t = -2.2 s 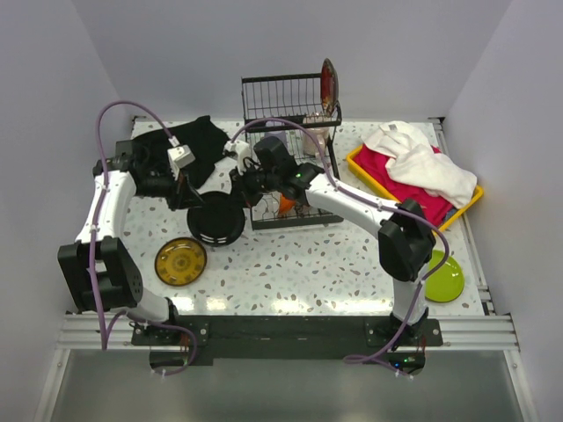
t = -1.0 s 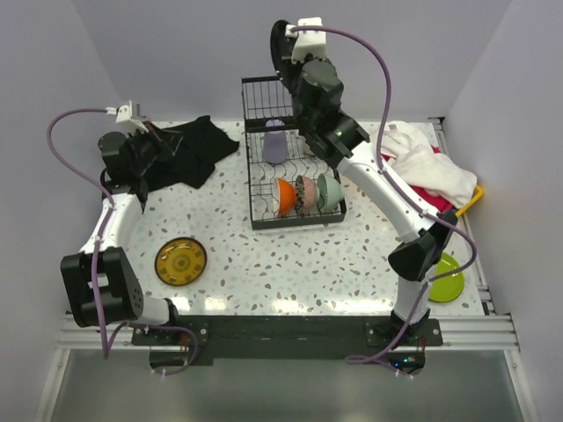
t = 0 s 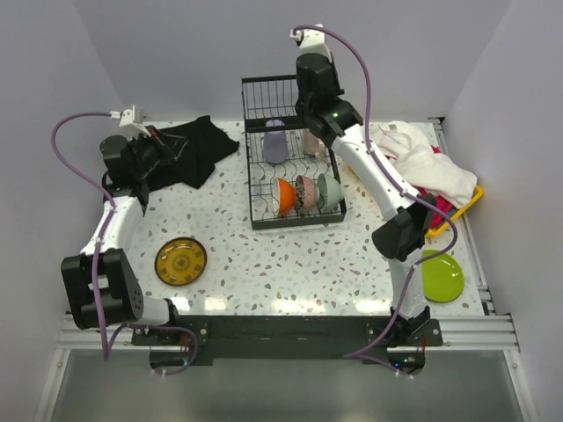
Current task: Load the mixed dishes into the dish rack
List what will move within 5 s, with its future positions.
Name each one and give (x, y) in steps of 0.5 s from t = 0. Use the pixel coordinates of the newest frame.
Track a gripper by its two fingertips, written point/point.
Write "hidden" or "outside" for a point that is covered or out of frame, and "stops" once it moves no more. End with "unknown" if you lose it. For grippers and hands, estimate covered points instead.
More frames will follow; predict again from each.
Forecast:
yellow patterned plate: (180, 261) (180, 261) (180, 261) (180, 261) (180, 261) (180, 261) (181, 261) (183, 262) (192, 250) (202, 234) (214, 192)
robot's left gripper: (185, 138)/(185, 138) (186, 141)/(186, 141) (185, 141)/(185, 141) (185, 144)/(186, 144) (181, 151)/(191, 150) (160, 207)/(170, 211) (166, 237)/(172, 242) (173, 244)/(174, 244) (179, 229)/(179, 230) (187, 219)/(187, 220) (190, 216)/(191, 218)
robot's right gripper: (334, 72)/(335, 72) (329, 87)/(330, 87) (329, 89)/(330, 89) (315, 92)/(333, 88) (305, 78)/(333, 73) (278, 163)/(305, 142) (268, 219)/(284, 199) (250, 212)/(266, 196) (226, 233)/(237, 217) (213, 239)/(224, 224) (218, 229)/(219, 228)

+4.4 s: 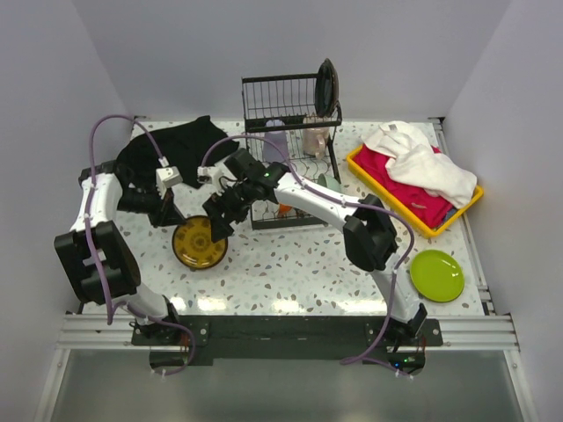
yellow patterned plate: (200, 242) (211, 200) (223, 159) (266, 88) hidden hidden hidden hidden hidden hidden (321, 91)
robot's left gripper: (186, 220)/(187, 221) (189, 218)/(189, 219) (169, 141)/(178, 149) (165, 137)/(173, 138) (167, 138)/(174, 138) (167, 139)/(175, 140) (167, 140)/(175, 140) (168, 142)/(176, 143) (169, 144)/(177, 144) stops
robot's right gripper: (213, 240)/(224, 224) (217, 230)/(218, 229) (231, 191)/(231, 190) (298, 78)/(299, 78) (323, 86)/(324, 86) (325, 88)/(326, 88) (323, 93)/(324, 93) (329, 87)/(330, 87) (329, 93)/(330, 93) (322, 101)/(323, 101) (310, 97)/(328, 97)

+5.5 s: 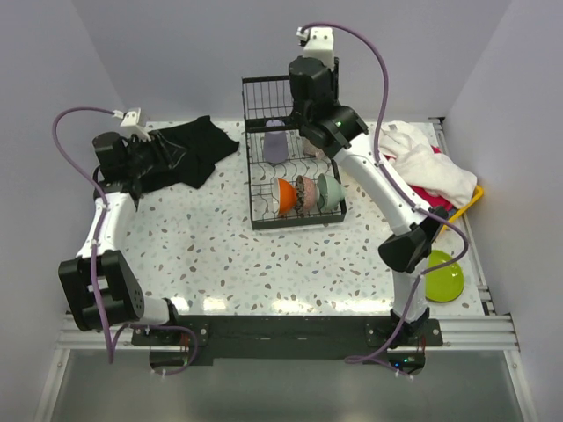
lime green plate: (437, 275) (437, 275) (437, 275) (437, 275) (437, 275) (437, 275) (437, 275) (391, 270) (346, 271) (317, 273) (307, 268)
robot's left gripper: (176, 149)/(184, 149) (194, 152)/(202, 153) (270, 164)/(276, 175) (339, 232)/(344, 243) (393, 245)/(403, 255) (404, 252)/(416, 261) (412, 263)/(419, 269) (385, 261)/(387, 263) (317, 254)/(320, 258) (302, 249)/(304, 251) (298, 246)/(299, 248)
robot's right gripper: (318, 78)/(332, 79) (329, 115)/(349, 110) (406, 156)/(429, 155) (433, 235)/(461, 234) (455, 217)/(497, 220) (461, 220)/(504, 225) (460, 220)/(503, 224) (449, 215)/(489, 220) (404, 220)/(434, 220) (369, 218)/(395, 216) (342, 238)/(358, 225)

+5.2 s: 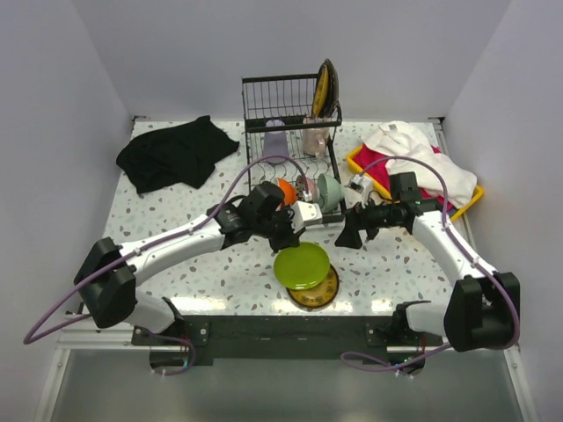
lime green plate: (302, 266) (306, 256) (311, 212) (298, 124) (274, 69) hidden hidden hidden hidden hidden (309, 91)
robot's left gripper: (299, 242)/(299, 243) (304, 229)/(304, 231) (302, 196)/(306, 207) (180, 96)/(180, 96) (189, 140)/(189, 140) (192, 152)/(192, 152) (193, 152)/(193, 152) (195, 153)/(195, 153) (195, 156)/(195, 156) (197, 157)/(197, 157) (201, 159)/(202, 159)
robot's right gripper: (335, 243)/(346, 229) (320, 249)/(325, 234) (322, 228)/(322, 227) (313, 104)/(315, 102) (298, 81)/(300, 81) (312, 89)/(314, 88) (319, 86)/(321, 86) (316, 92)/(318, 92) (310, 98)/(312, 98) (309, 96)/(317, 95) (297, 98)/(316, 95)

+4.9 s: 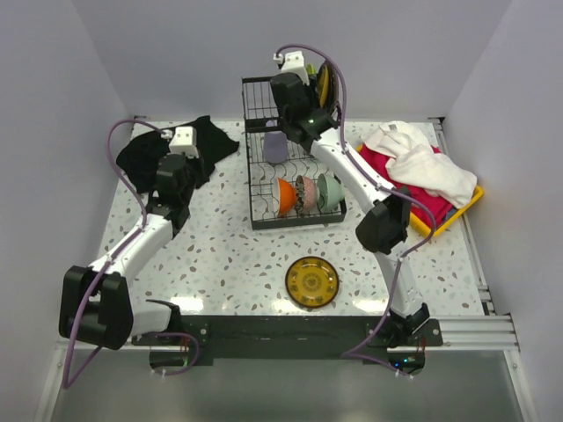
yellow patterned plate: (312, 282) (312, 282) (312, 282) (312, 282) (310, 282) (297, 282) (290, 265) (299, 242) (302, 225) hidden hidden
robot's left gripper: (201, 159)/(201, 159) (223, 169)/(238, 175) (283, 226)/(286, 240) (296, 249)/(297, 261) (307, 256)/(307, 259) (302, 260)/(302, 260) (288, 242)/(288, 242) (295, 214)/(295, 214) (291, 194)/(294, 201) (199, 123)/(199, 123) (206, 153)/(206, 153)
robot's right gripper: (300, 100)/(316, 97) (312, 95)/(342, 92) (325, 170)/(355, 153) (344, 202)/(373, 188) (348, 219)/(376, 205) (340, 225)/(364, 210) (325, 237)/(338, 220) (314, 235)/(324, 224) (311, 216)/(312, 215) (298, 117)/(299, 116) (302, 87)/(304, 86)

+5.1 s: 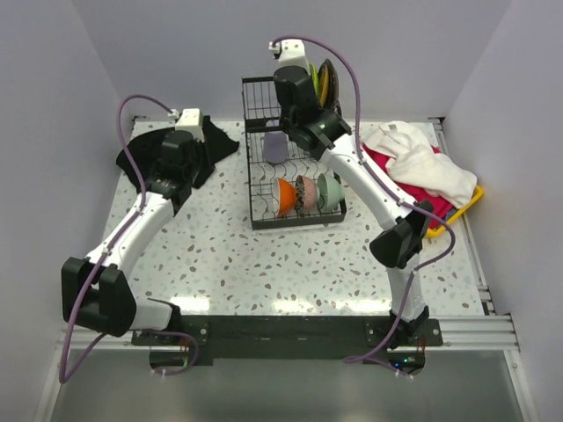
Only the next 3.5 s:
robot's left gripper: (206, 153)/(206, 153) (209, 158)/(209, 158) (209, 158)/(209, 158) (212, 160)/(212, 160) (215, 160)/(215, 160) (211, 158)/(225, 158) (217, 165)/(237, 167) (214, 186)/(240, 188)
robot's right gripper: (304, 86)/(306, 85) (308, 85)/(310, 85) (307, 90)/(309, 90) (304, 95)/(306, 94) (294, 99)/(317, 94) (304, 117)/(336, 108) (353, 172)/(388, 169) (372, 200)/(408, 202)

